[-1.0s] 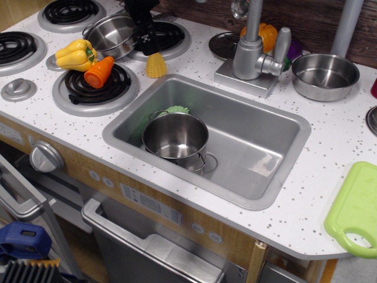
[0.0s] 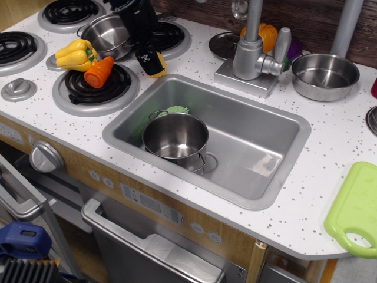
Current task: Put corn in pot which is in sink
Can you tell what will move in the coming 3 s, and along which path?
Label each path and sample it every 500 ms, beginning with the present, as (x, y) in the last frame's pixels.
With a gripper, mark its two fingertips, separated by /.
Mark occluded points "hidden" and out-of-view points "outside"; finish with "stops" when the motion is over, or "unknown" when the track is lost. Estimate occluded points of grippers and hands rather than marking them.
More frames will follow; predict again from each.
yellow toy corn: (156, 65) (155, 66) (152, 68) (169, 75) (180, 93) (179, 106) (175, 156)
black robot gripper: (154, 73)/(155, 48) (152, 70)/(152, 54) (151, 70)/(151, 57) (171, 77)/(165, 65) (185, 96)/(173, 82) (185, 103)/(169, 88) (188, 120)/(166, 98)

